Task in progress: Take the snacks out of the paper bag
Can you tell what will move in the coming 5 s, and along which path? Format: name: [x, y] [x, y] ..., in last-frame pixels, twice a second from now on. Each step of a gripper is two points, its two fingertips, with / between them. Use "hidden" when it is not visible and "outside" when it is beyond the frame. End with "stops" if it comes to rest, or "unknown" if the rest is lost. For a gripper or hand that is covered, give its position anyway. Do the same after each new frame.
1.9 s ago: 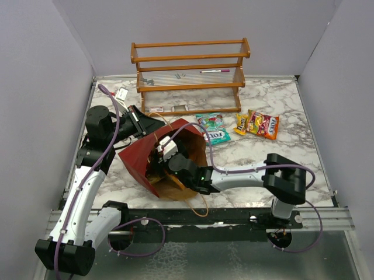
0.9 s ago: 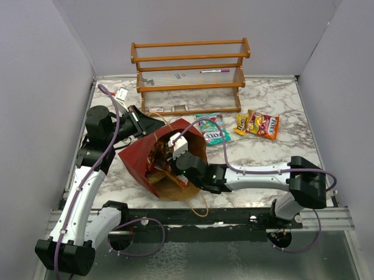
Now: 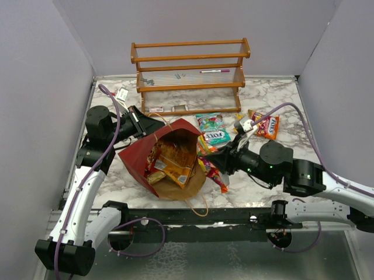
orange and white candy packet: [212, 164] [234, 152] [240, 143] [240, 136] [234, 130] [228, 123] [226, 120] stops
robot's right gripper: [206, 154]/[210, 151] [234, 142]/[240, 141] [241, 133]/[246, 133] [239, 125]/[243, 125] [224, 108]/[227, 108] [209, 114]/[224, 111] [214, 126]/[230, 121] [196, 168]/[203, 152] [173, 182]/[175, 160] [162, 170]/[162, 153] [155, 171]/[150, 158]

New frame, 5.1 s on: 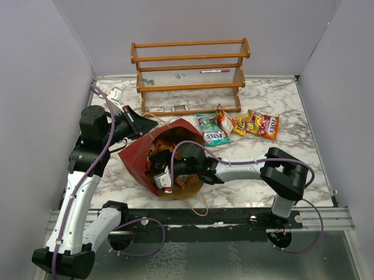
small red snack packet: [154, 157] [154, 156] [161, 154] [174, 163] [200, 161] [221, 138] [231, 123] [240, 111] [243, 104] [254, 106] [250, 111]
robot's left gripper: [157, 122]/[157, 122] [157, 122]/[157, 122] [157, 122]/[157, 122] [156, 122]/[156, 122] [157, 121]/[157, 121] [157, 121]/[157, 121] [157, 123]/[157, 123] [157, 123]/[157, 123] [160, 123]/[160, 123] [163, 125]/[163, 125] [163, 127]/[163, 127]
robot's right gripper: [154, 171]/[150, 159] [146, 161]/[146, 159] [158, 159]/[158, 159] [183, 167]/[183, 166] [212, 159]/[213, 158] [227, 138]/[228, 138] [236, 123]/[237, 122] [246, 108]/[247, 108] [248, 102]/[249, 102] [261, 102]/[262, 102] [260, 112]/[261, 112]

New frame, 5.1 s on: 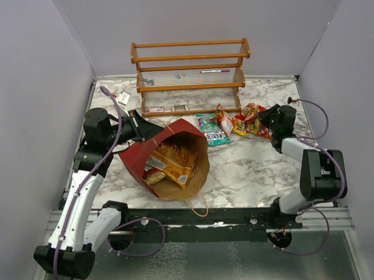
robot's right gripper: [260, 112]/[261, 114] [258, 113]/[274, 123] [255, 123]/[269, 133] [228, 135]/[239, 136] [195, 160]/[205, 148] [177, 189]/[186, 167] [177, 188]/[187, 171] [181, 176]/[187, 167] [181, 171]/[182, 169] [179, 171]/[179, 170] [176, 169]/[177, 168]

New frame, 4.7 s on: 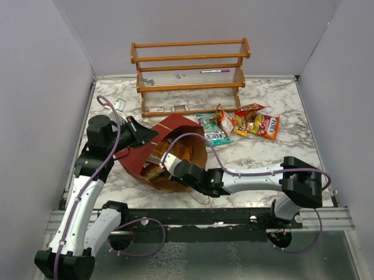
red paper bag: [164, 153] [164, 153] [164, 152] [163, 151] [162, 149] [161, 150] [158, 156] stops
large orange chip bag: [168, 156] [170, 157] [176, 157] [181, 157] [216, 137] [240, 133] [242, 144] [238, 149] [238, 152] [237, 154] [237, 167]
red Doritos bag: [158, 157] [158, 157] [157, 155] [157, 153] [155, 151] [153, 152] [151, 156] stops
robot's left gripper: [157, 132]/[157, 132] [157, 132]/[157, 132] [156, 131]/[156, 131] [148, 126]/[148, 126] [145, 126]/[145, 126] [140, 129]/[140, 129] [135, 128]/[135, 128] [138, 128]/[138, 128] [140, 129]/[140, 129] stops
robot's right gripper: [177, 171]/[178, 170] [177, 168]/[177, 167] [178, 160]/[179, 159] [193, 141]/[194, 141] [231, 107]/[232, 107] [266, 108]/[267, 108] [256, 131]/[257, 131] [259, 138]/[259, 138] [264, 149]/[265, 149] [262, 154]/[269, 159] [258, 148]/[273, 156]

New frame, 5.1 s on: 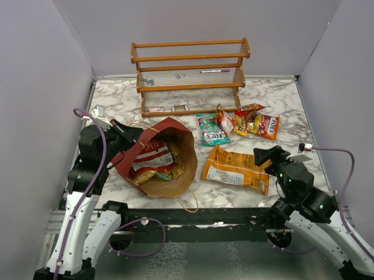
red Doritos bag: [150, 157] [151, 158] [152, 160] [153, 160] [153, 160] [153, 160] [153, 160] [153, 160] [151, 166] [159, 177] [195, 156]
robot's left gripper: [142, 128]/[142, 128] [143, 129]/[143, 129] [147, 135]/[147, 135] [149, 139]/[149, 139] [149, 139]/[149, 139] [149, 137]/[149, 137] [150, 137]/[150, 137] [151, 137]/[151, 137] [150, 136]/[150, 136] [149, 136]/[149, 136] [148, 135]/[148, 135]
robot's right gripper: [256, 148]/[271, 155] [222, 155]/[238, 150] [193, 183]/[198, 167] [170, 186]/[173, 174] [162, 180]/[163, 168] [154, 173]/[155, 163] [149, 173]/[150, 164] [143, 164]/[144, 160] [148, 165]/[148, 164] [162, 172]/[162, 171] [192, 161]/[192, 159]

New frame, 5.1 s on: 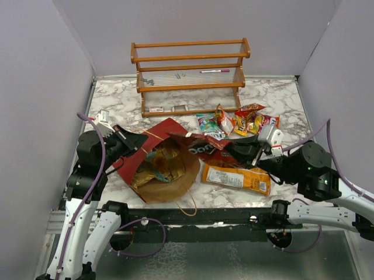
red Doritos bag: [206, 149] [224, 133] [234, 136] [243, 156] stops
robot's right gripper: [217, 139]/[217, 138] [234, 132]/[235, 131] [247, 132]/[248, 131] [233, 156]/[233, 153] [223, 168]/[225, 150] [214, 179]/[215, 154] [181, 205]/[176, 179] [161, 190]/[161, 167] [150, 186]/[151, 165] [149, 177]/[149, 173] [154, 174]/[154, 173]

